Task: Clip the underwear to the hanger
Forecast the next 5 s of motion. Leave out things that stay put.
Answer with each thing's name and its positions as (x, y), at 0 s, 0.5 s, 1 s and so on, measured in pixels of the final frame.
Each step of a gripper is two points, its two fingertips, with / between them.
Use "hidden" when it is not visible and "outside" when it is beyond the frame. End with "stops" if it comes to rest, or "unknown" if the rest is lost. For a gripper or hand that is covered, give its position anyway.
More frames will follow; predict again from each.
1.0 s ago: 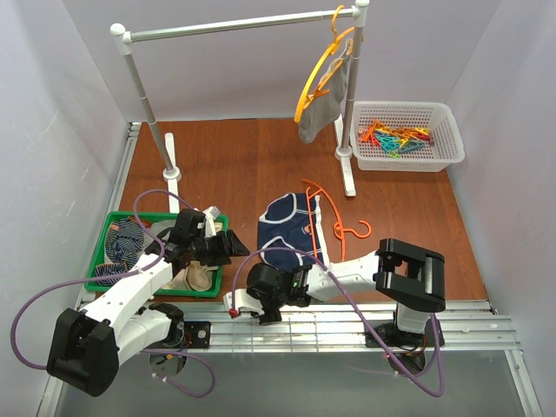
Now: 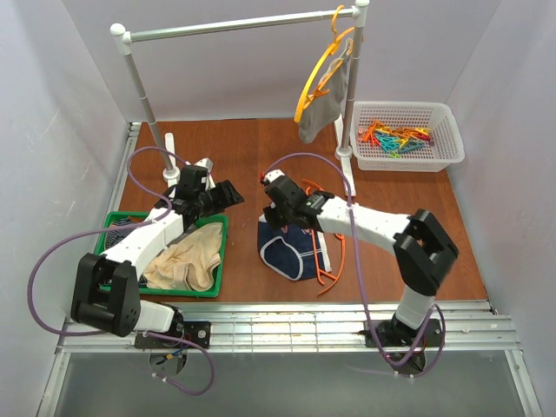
left gripper: (244, 202)/(241, 196) (248, 205)/(246, 200) (252, 209)/(251, 203) (257, 212)/(256, 206) (261, 216)/(261, 210) (265, 220)/(266, 213) (269, 223)/(271, 216) (273, 227)/(276, 220) (278, 230)/(281, 223) (282, 234)/(286, 226) (286, 237)/(292, 230)
right gripper: (276, 230)/(286, 227) (282, 228)/(291, 224) (287, 226)/(296, 222) (293, 224)/(300, 219) (298, 222)/(305, 216) (304, 219)/(310, 214) (309, 217)/(315, 211) (315, 215)/(320, 209) (320, 213)/(325, 206) (326, 211)/(329, 203) (331, 208)/(334, 201)

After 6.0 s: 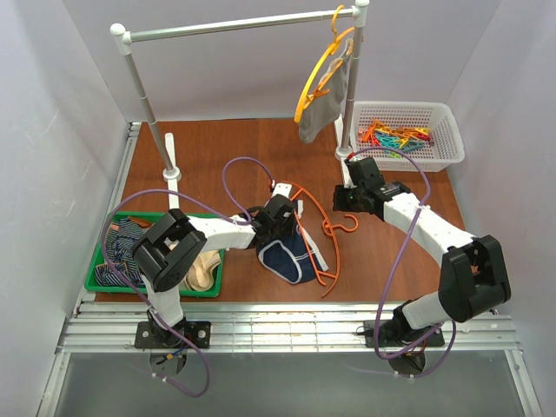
pink clothespin: hidden hidden (294, 223) (300, 228) (308, 234) hidden hidden hidden hidden hidden hidden
left gripper: (287, 236)/(293, 228) (285, 233)/(291, 225) (287, 234)/(291, 227) (294, 239)/(298, 233) (300, 246)/(307, 240) (306, 248)/(314, 242) (306, 249)/(314, 243) (306, 251)/(314, 244) (307, 253)/(314, 245) stops
right gripper: (334, 209)/(336, 202) (332, 211)/(334, 203) (322, 206)/(325, 201) (319, 217)/(316, 211) (321, 236)/(311, 228) (321, 238)/(311, 231) (321, 238)/(311, 233) (321, 240)/(312, 235) (321, 242)/(313, 237) (321, 244)/(314, 240) (321, 246)/(314, 242)

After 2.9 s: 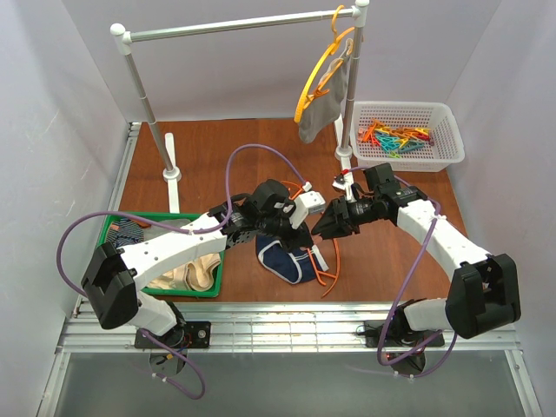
left gripper: (306, 248)/(314, 242) (306, 250)/(314, 244) (306, 252)/(314, 245) (307, 254)/(314, 247) (307, 256)/(314, 248) (307, 258)/(315, 249) (308, 260)/(315, 251) (308, 261)/(315, 252) (308, 263)/(315, 254) stops
right gripper: (321, 238)/(311, 233) (321, 240)/(312, 235) (321, 242)/(313, 237) (321, 244)/(313, 239) (321, 246)/(314, 241) (321, 248)/(315, 243) (321, 250)/(316, 246) (321, 252)/(317, 248) (321, 254)/(317, 250) (321, 256)/(318, 252) (321, 258)/(319, 254)

